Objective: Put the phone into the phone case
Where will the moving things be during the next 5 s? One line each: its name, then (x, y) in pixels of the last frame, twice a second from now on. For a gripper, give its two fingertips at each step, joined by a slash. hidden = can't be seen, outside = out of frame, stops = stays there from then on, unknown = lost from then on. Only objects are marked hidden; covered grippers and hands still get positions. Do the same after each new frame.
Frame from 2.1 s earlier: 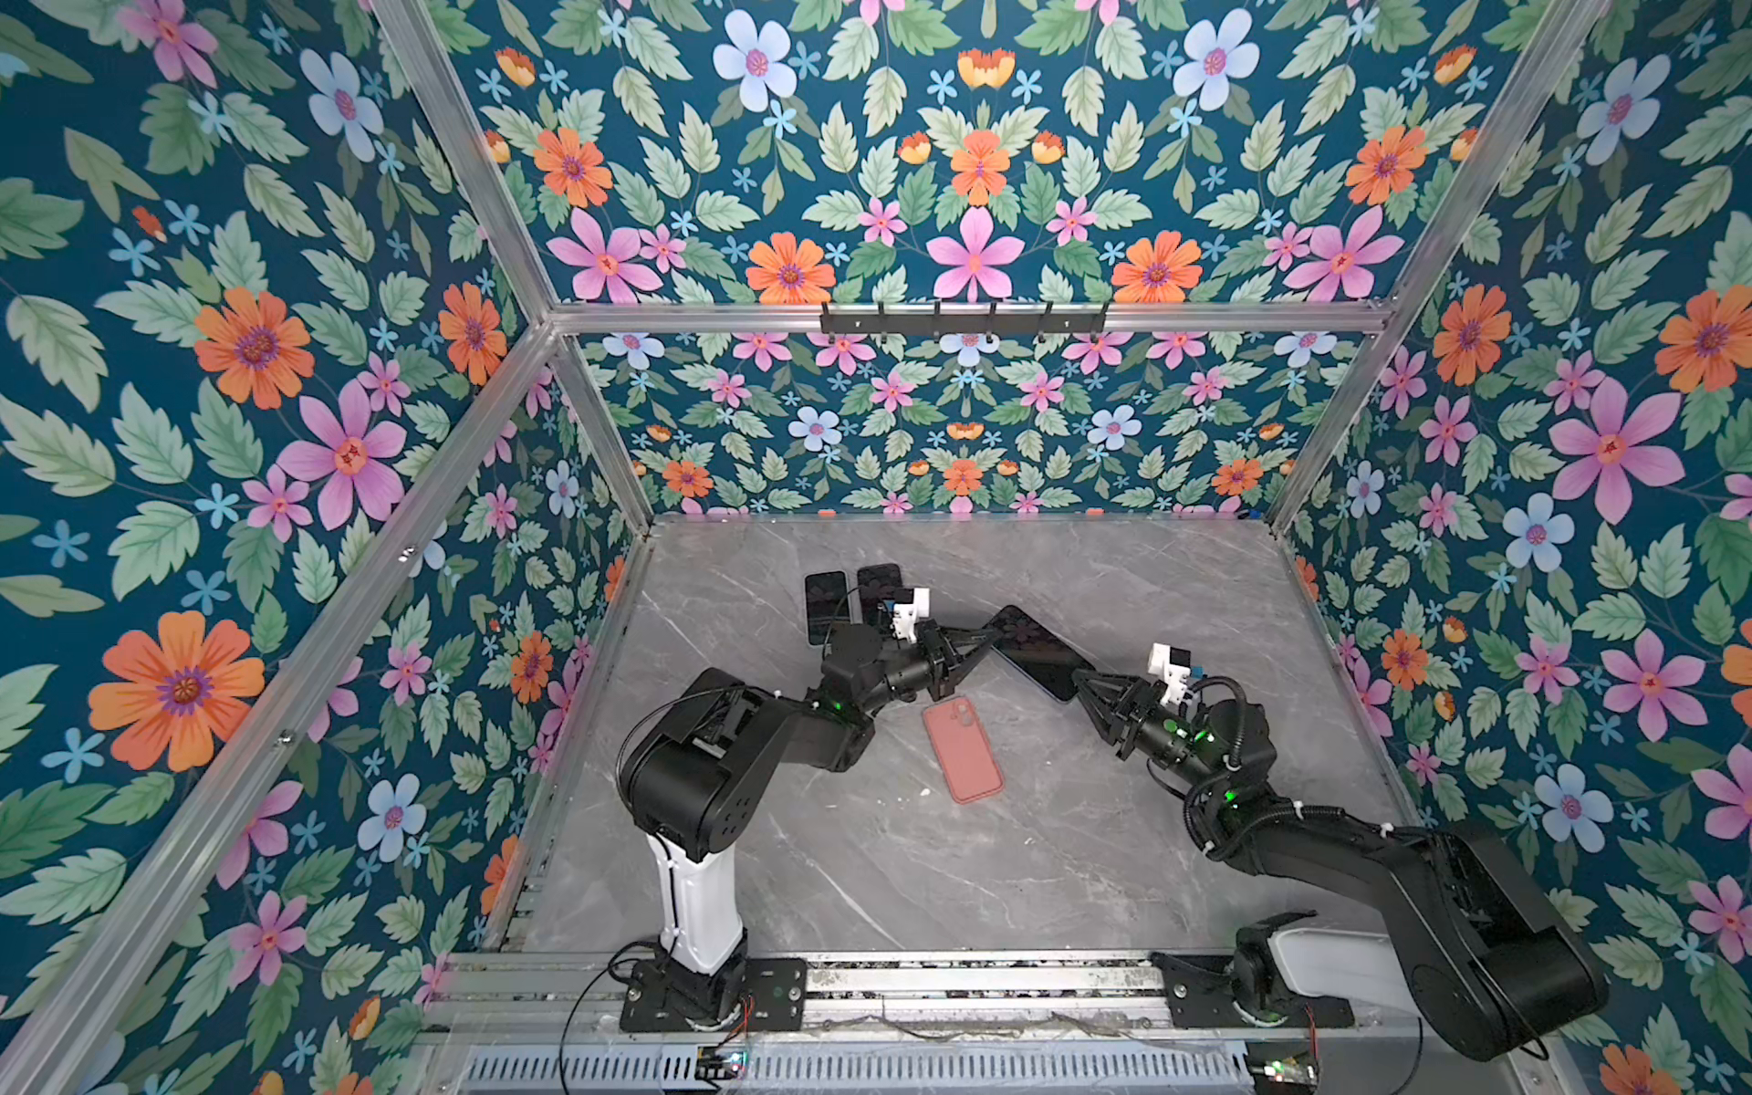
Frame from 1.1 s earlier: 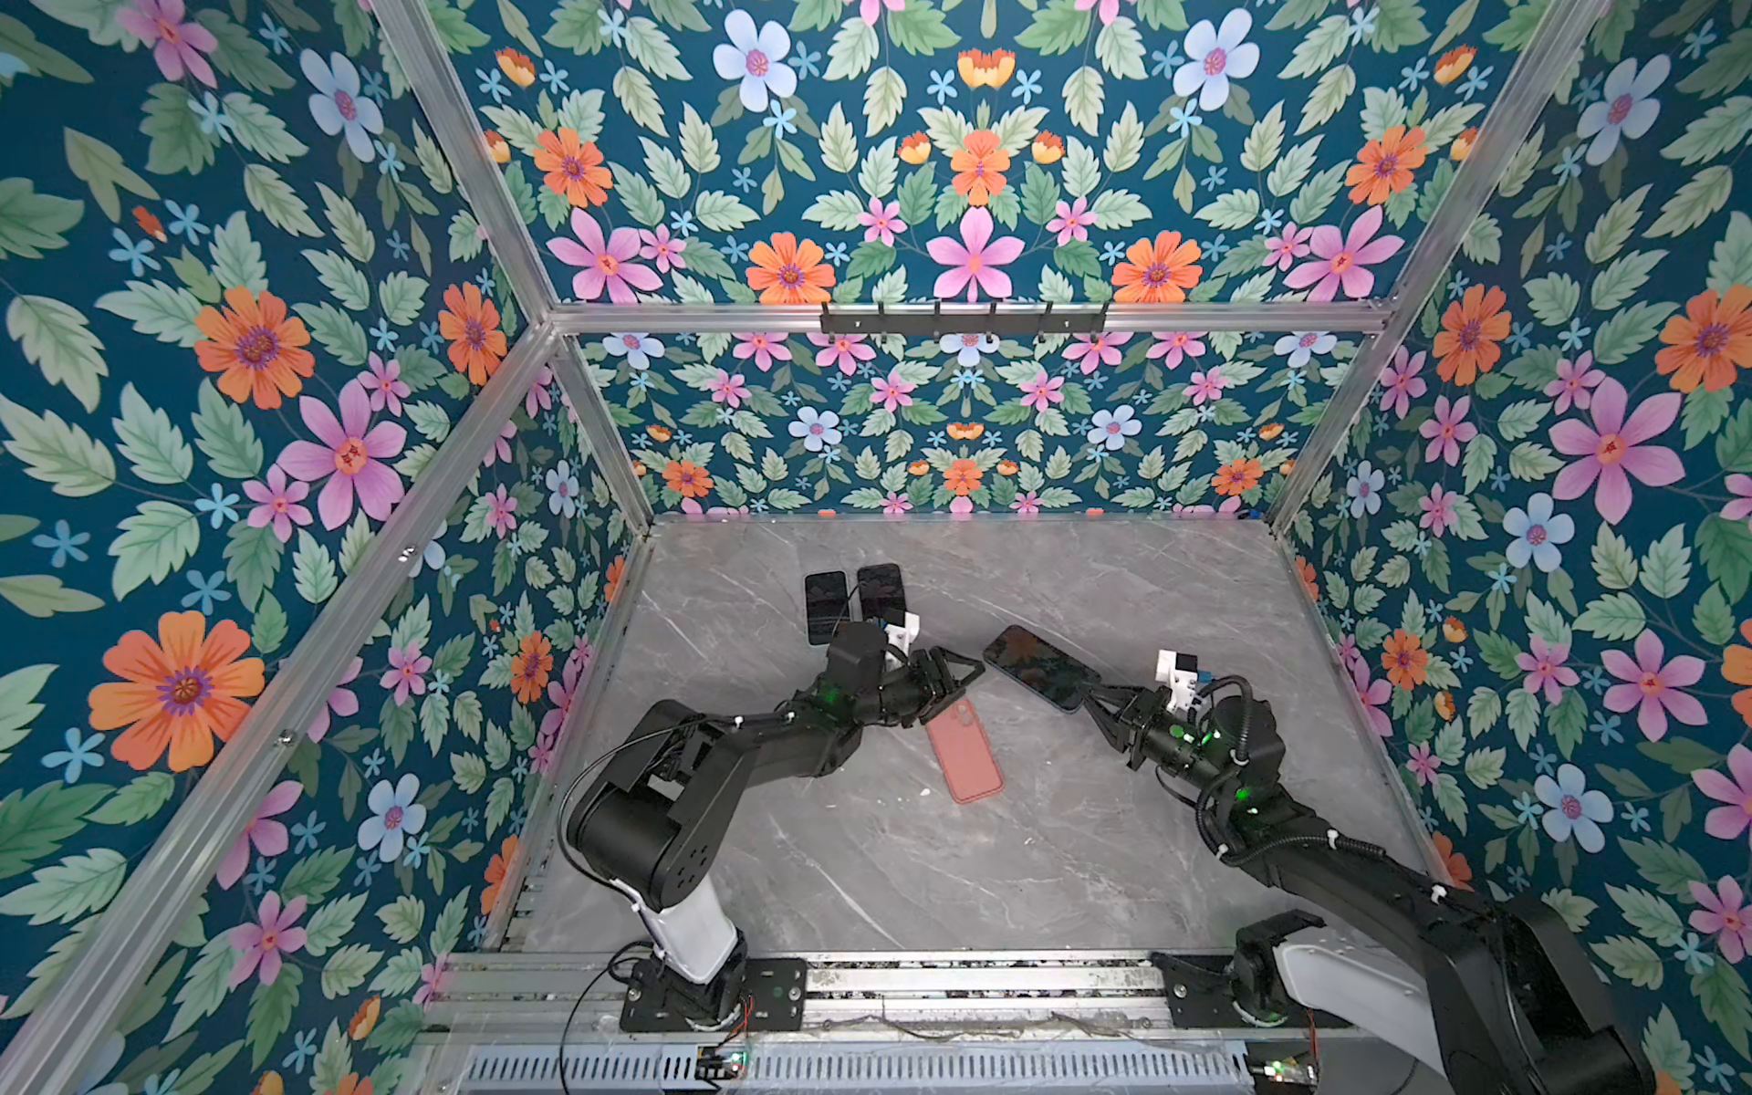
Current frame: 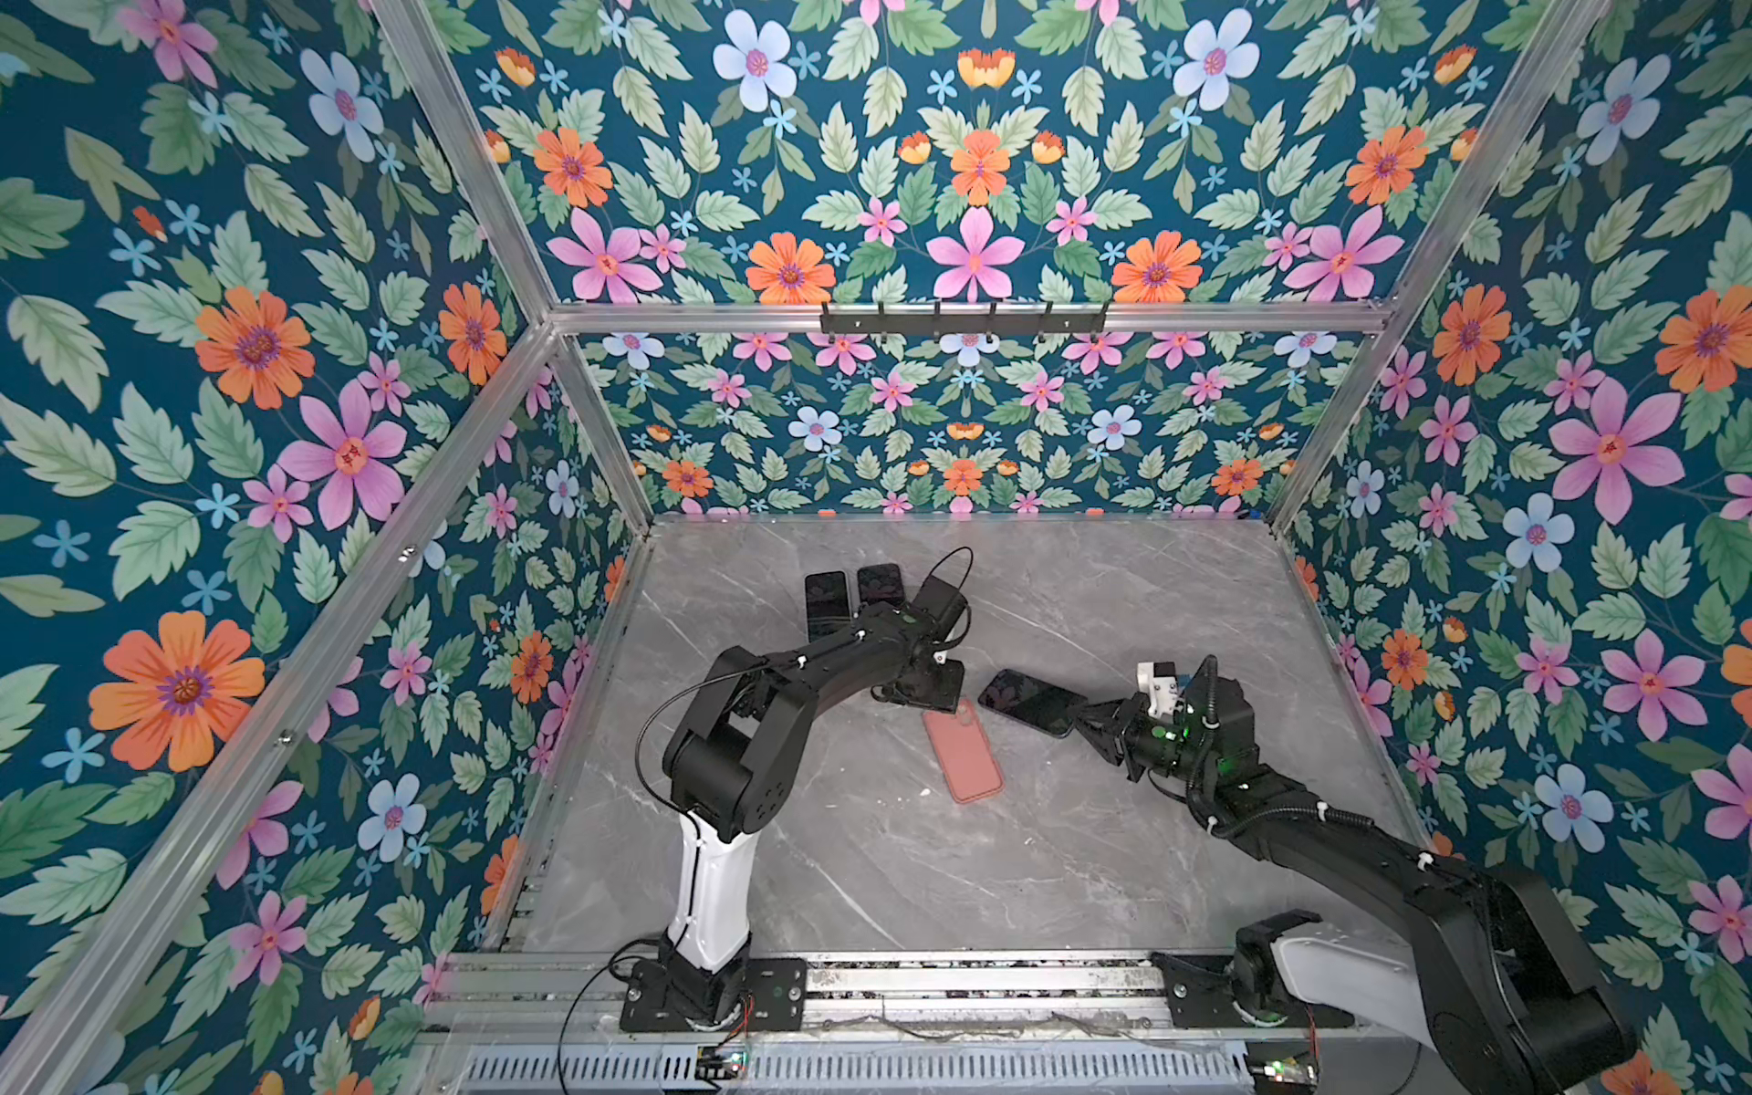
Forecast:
black phone: (1035, 701) (1034, 701) (1029, 704) (1020, 715) (1010, 721) (1001, 725) (996, 725) (998, 725) (993, 741) stops
pink phone case: (961, 747) (961, 747) (964, 747) (966, 747) (953, 764) (938, 781) (940, 782) (956, 780) stops
robot's left gripper: (920, 696)/(951, 701) (924, 702)/(949, 707) (922, 710)/(934, 712) (920, 725)/(929, 725) (913, 741)/(918, 740) (884, 758)/(891, 756) (895, 781)/(939, 768) (928, 790)/(973, 779) (883, 758)/(925, 741) (879, 730)/(918, 714) (878, 740)/(915, 724)
robot's right gripper: (1067, 711)/(1067, 714) (1067, 709)/(1067, 712) (1063, 712)/(1063, 715) (1055, 722)/(1056, 725) (1044, 727)/(1045, 730) (1035, 729)/(1036, 731) (1031, 730)/(1032, 732) (1034, 727)/(1035, 730) (1028, 754)/(1029, 757) (1009, 763)/(1010, 767) (998, 758)/(1000, 761)

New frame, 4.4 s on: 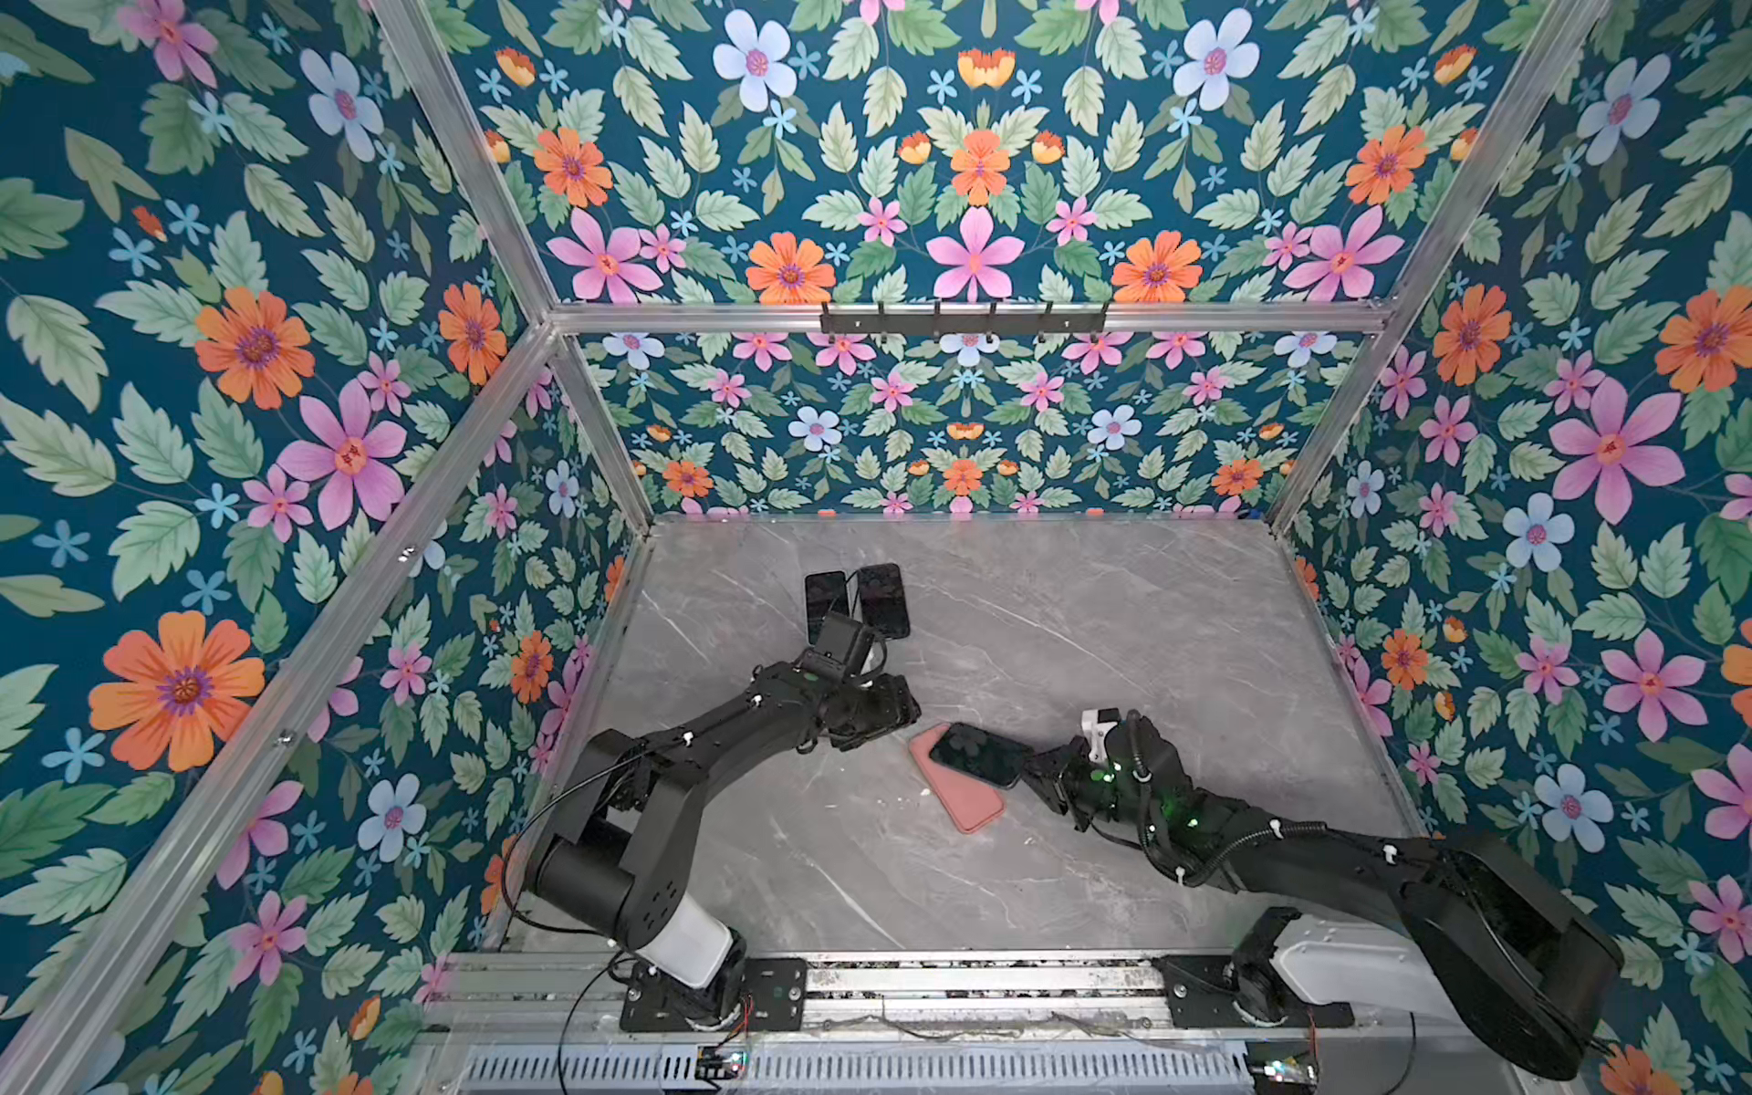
robot's left gripper: (878, 728)/(918, 712) (876, 737)/(914, 722) (894, 722)/(926, 708) (919, 723)/(938, 712) (927, 741)/(941, 733) stops
robot's right gripper: (1013, 764)/(1015, 767) (999, 760)/(1000, 763) (1004, 750)/(1006, 753) (1007, 749)/(1008, 752) (1025, 759)/(1026, 762) (1031, 775)/(1033, 778) (1030, 776)/(1031, 779) (1025, 774)/(1027, 777) (1015, 789)/(1024, 803) (1000, 805)/(1012, 819) (997, 800)/(1013, 818)

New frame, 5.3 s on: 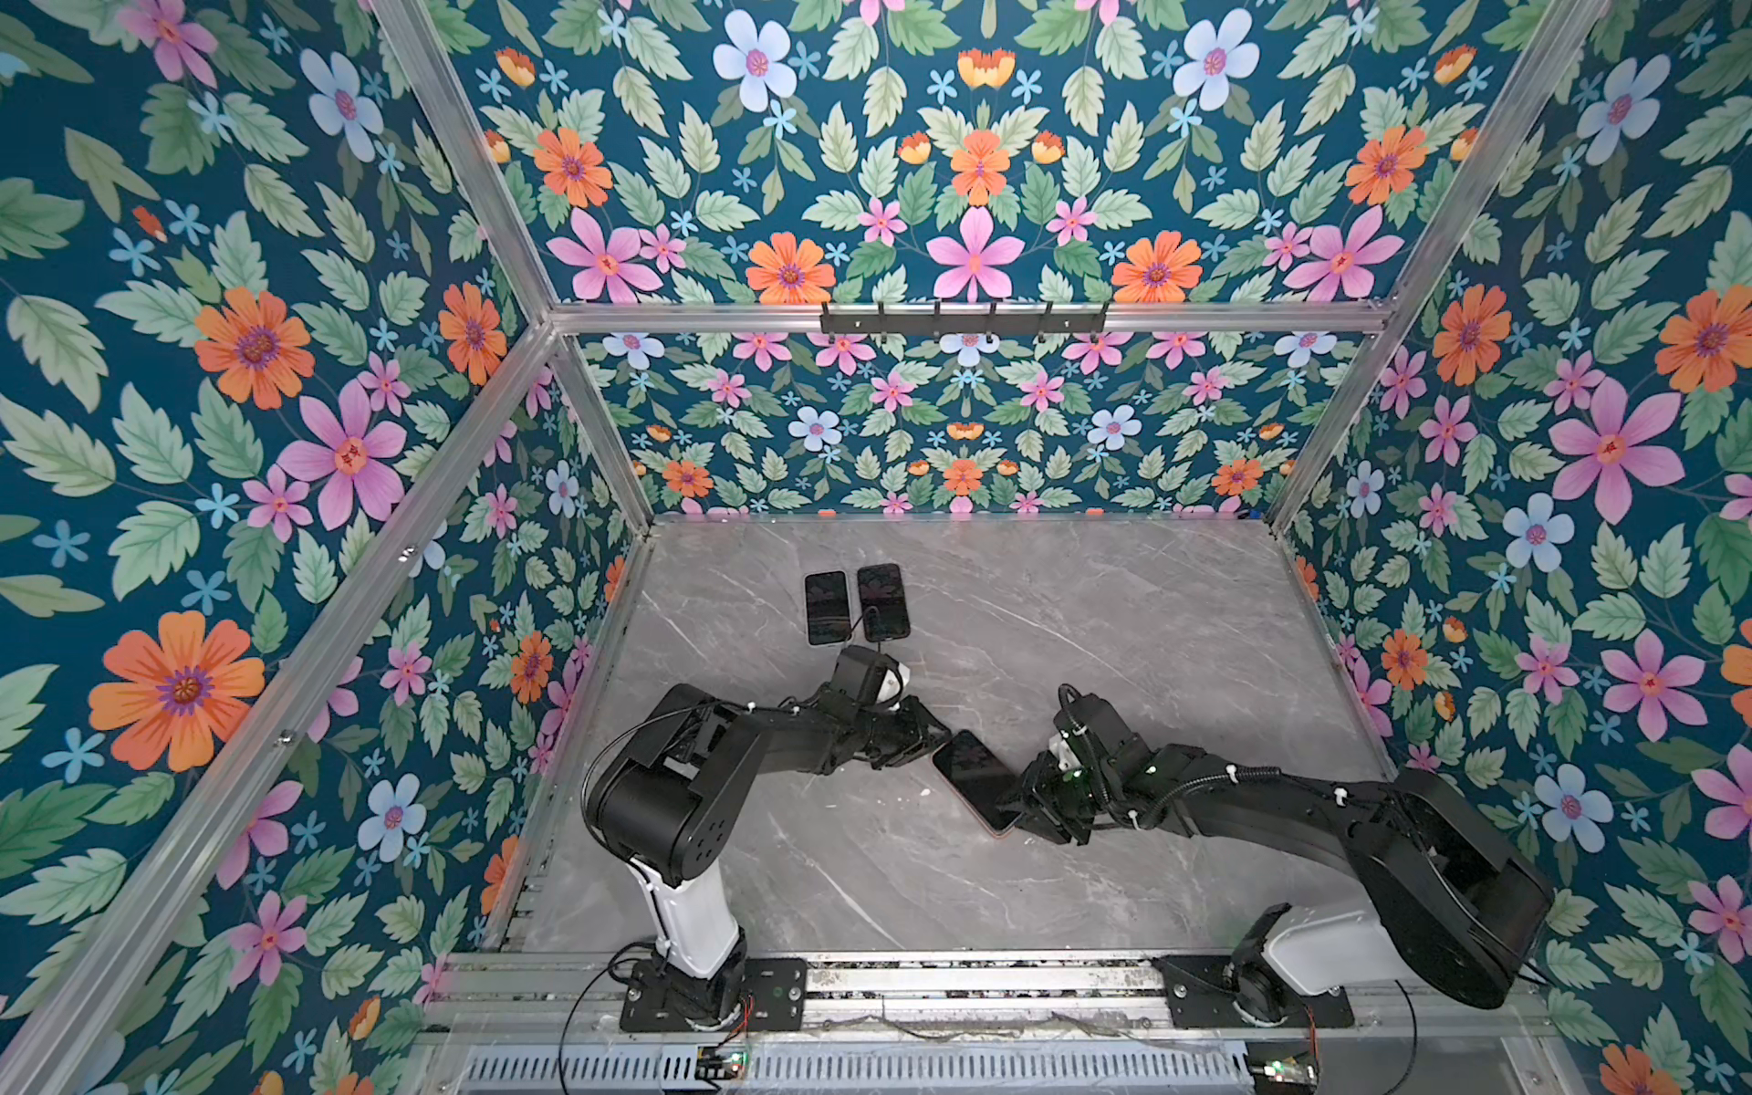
robot's left gripper: (938, 741)/(949, 734) (936, 741)/(949, 734) (907, 748)/(931, 735) (921, 787)/(947, 774) (945, 785)/(971, 773) (952, 774)/(977, 761) (944, 780)/(967, 770) (942, 807)/(965, 800) (927, 781)/(953, 773) (938, 770)/(962, 763) (946, 767)/(967, 760)
robot's right gripper: (996, 804)/(1014, 822) (989, 813)/(1010, 832) (993, 797)/(1016, 812) (1000, 784)/(1029, 789) (1001, 803)/(1033, 808) (994, 814)/(1022, 819) (991, 819)/(1020, 825) (1016, 813)/(1042, 817) (1009, 760)/(1021, 762) (995, 749)/(1004, 751) (995, 754)/(999, 755)

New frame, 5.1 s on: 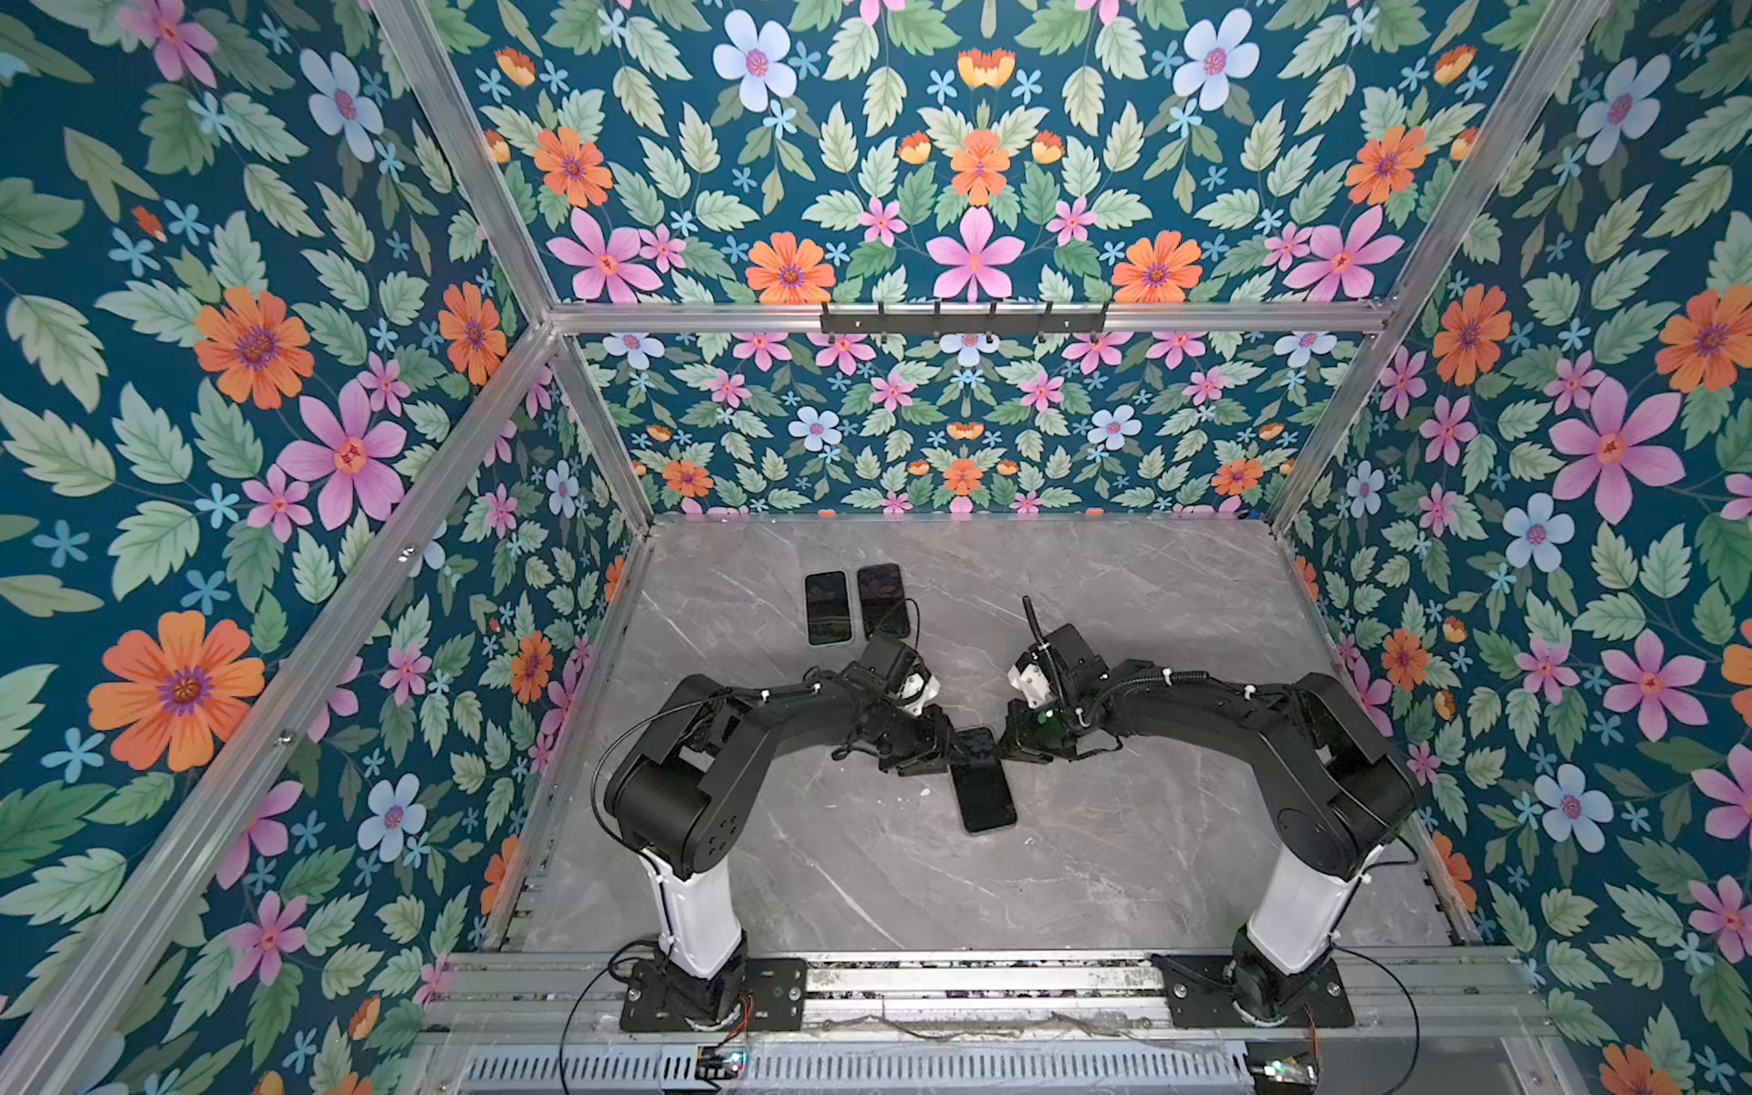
robot's left gripper: (947, 767)/(967, 760) (952, 766)/(971, 758) (951, 758)/(970, 751) (943, 792)/(966, 787) (954, 818)/(975, 813) (960, 822)/(976, 818) (965, 822)/(974, 820) (968, 823)/(971, 822) (971, 826)/(971, 825) (974, 826)/(974, 826) (967, 810)/(969, 810)
robot's right gripper: (996, 754)/(998, 755) (1000, 753)/(1002, 754) (1006, 750)/(1011, 751) (1012, 782)/(1029, 785) (1018, 797)/(1038, 805) (1009, 804)/(1028, 813) (1000, 802)/(1019, 811) (999, 803)/(1017, 812) (998, 806)/(1016, 815) (994, 806)/(1012, 815) (1020, 789)/(1039, 796)

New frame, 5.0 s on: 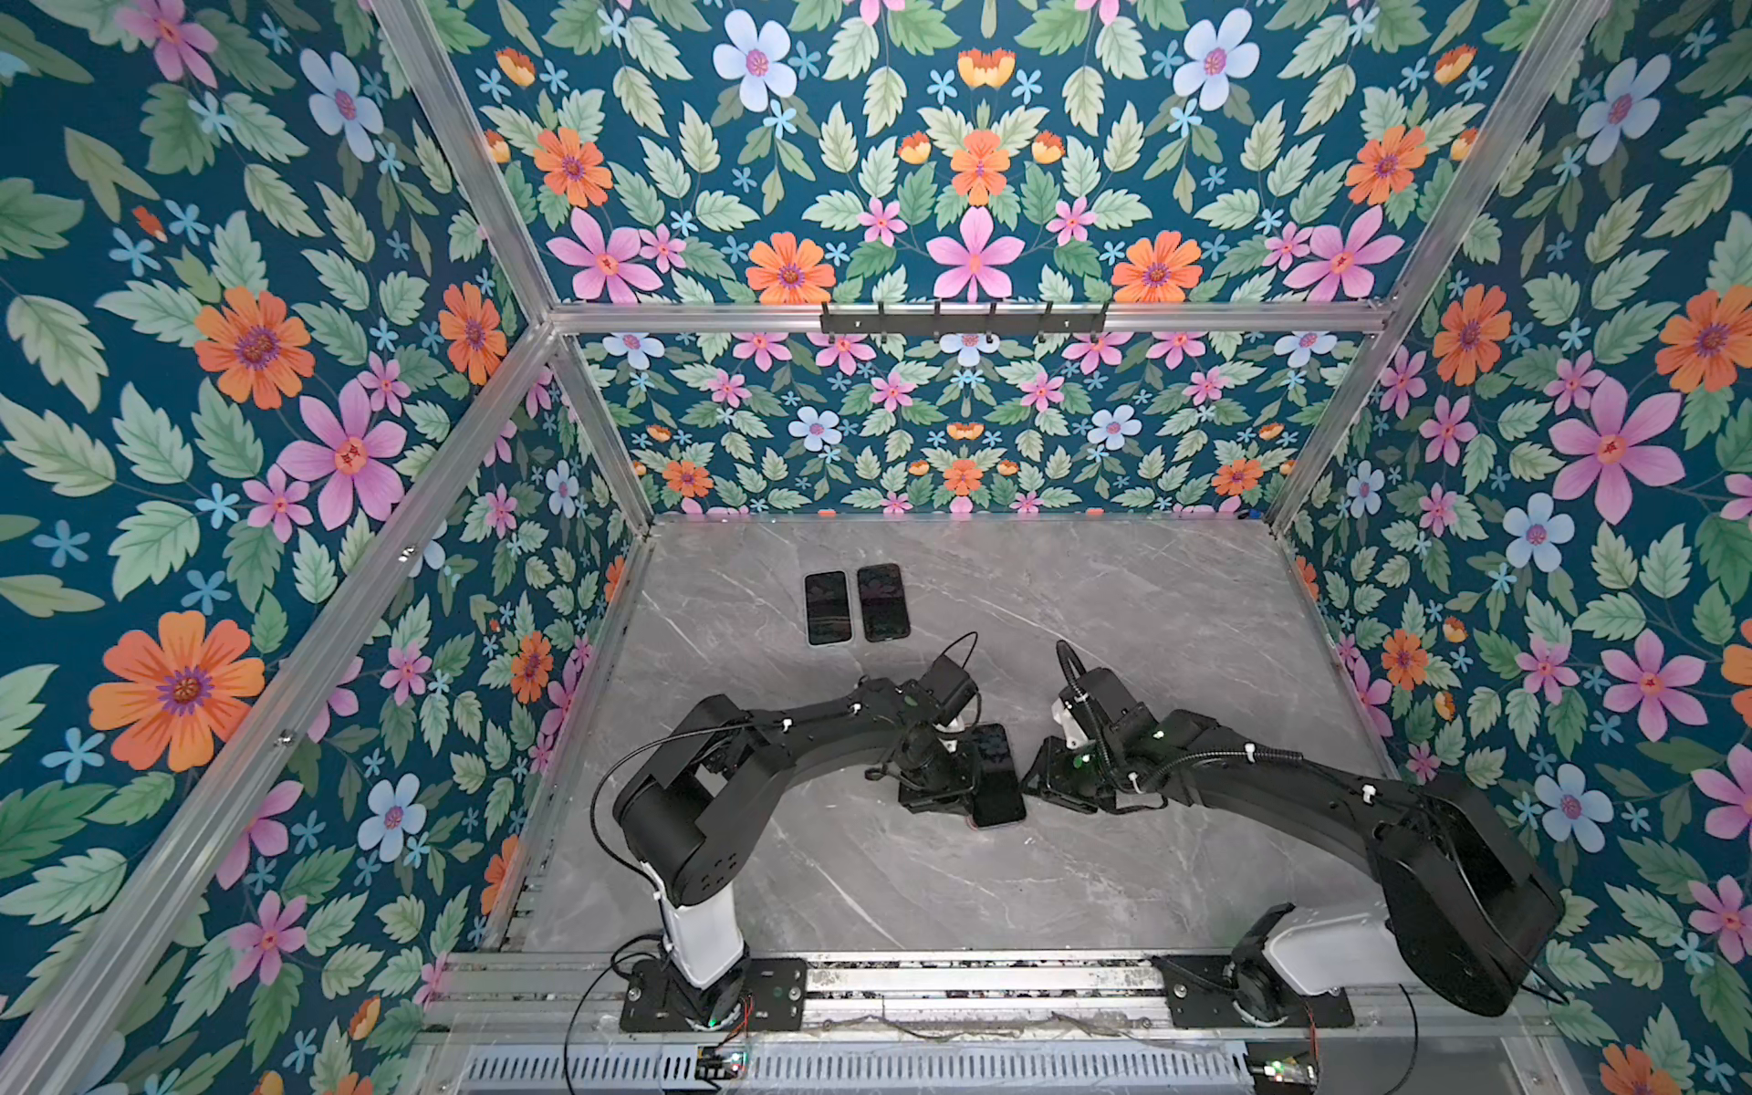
robot's left gripper: (967, 810)/(969, 810) (948, 799)/(966, 795) (958, 809)/(973, 805) (965, 808)/(972, 806) (966, 809)/(971, 808) (941, 807)/(973, 813) (949, 814)/(988, 831) (961, 816)/(999, 834) (959, 820)/(996, 840) (961, 818)/(990, 834) (963, 820)/(980, 830)

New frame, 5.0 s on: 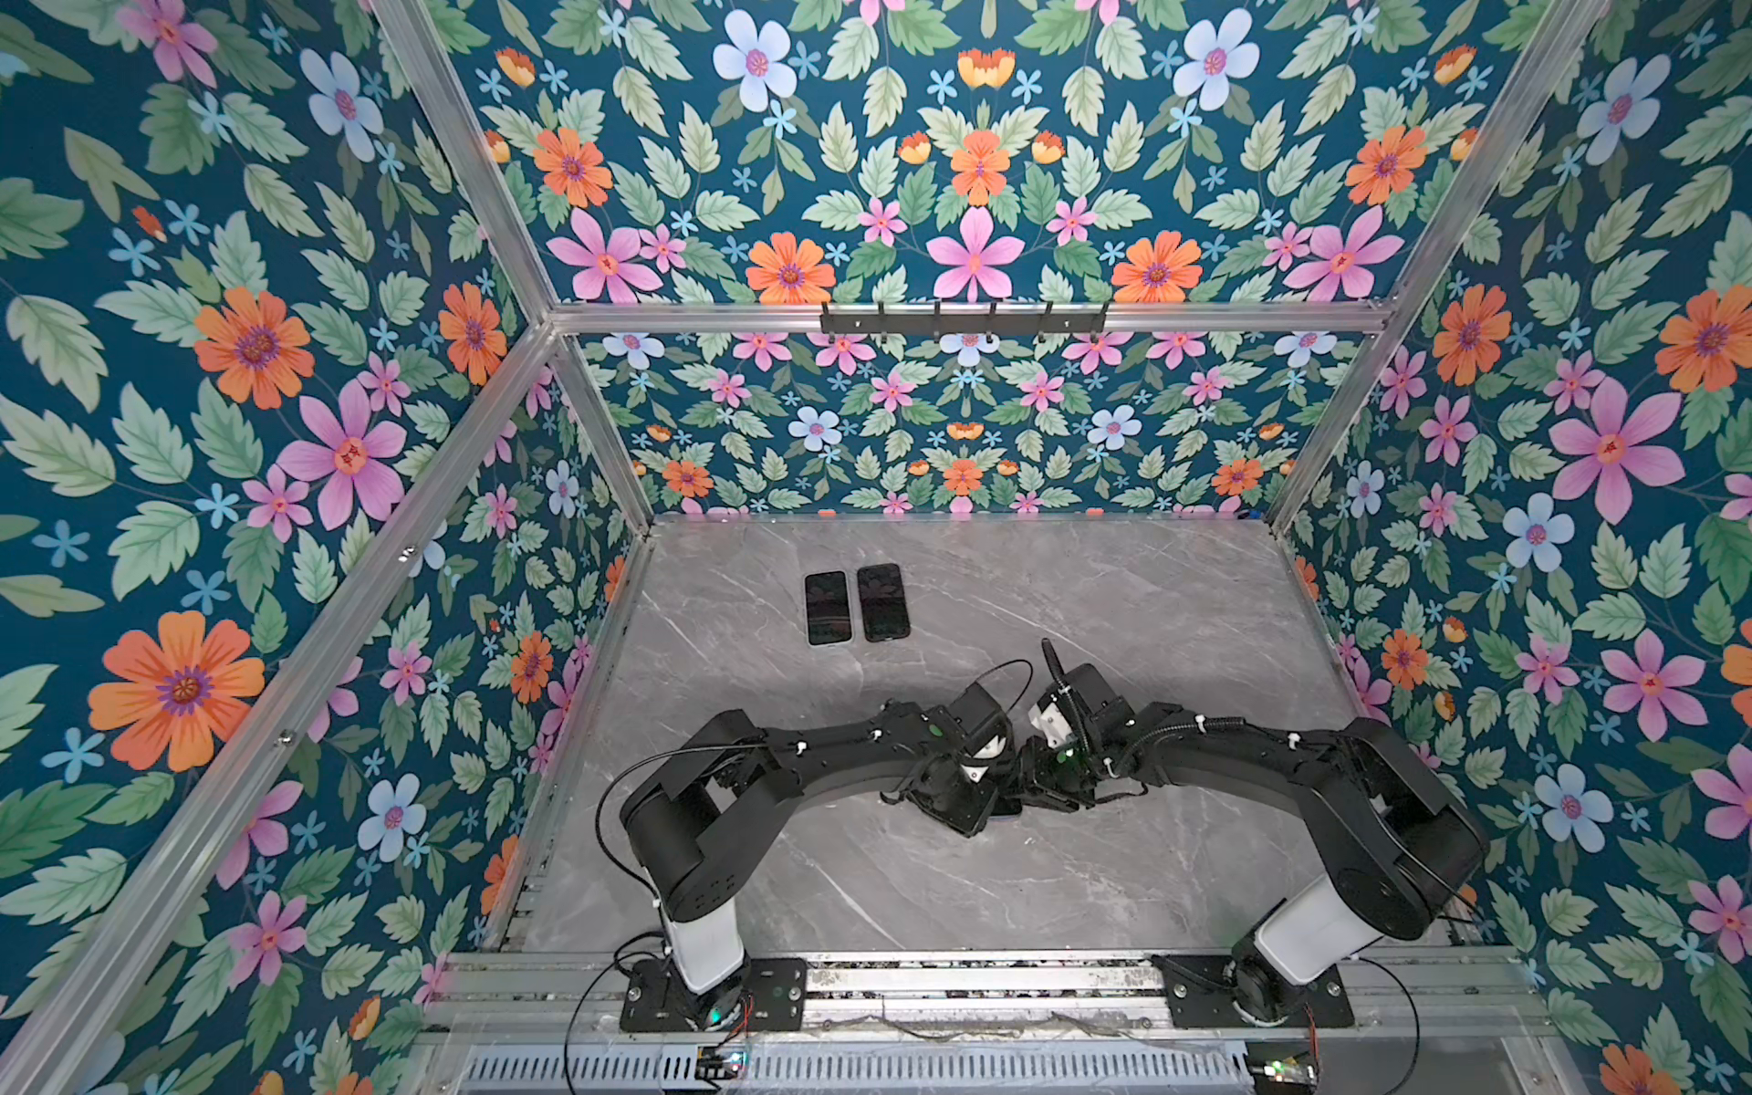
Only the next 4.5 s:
robot's left gripper: (963, 821)/(980, 830) (967, 824)/(973, 827) (948, 817)/(969, 820) (956, 811)/(980, 813) (967, 813)/(975, 814) (969, 819)/(969, 819) (970, 822)/(970, 822) (952, 801)/(964, 802) (948, 795)/(966, 793) (964, 799)/(979, 795)

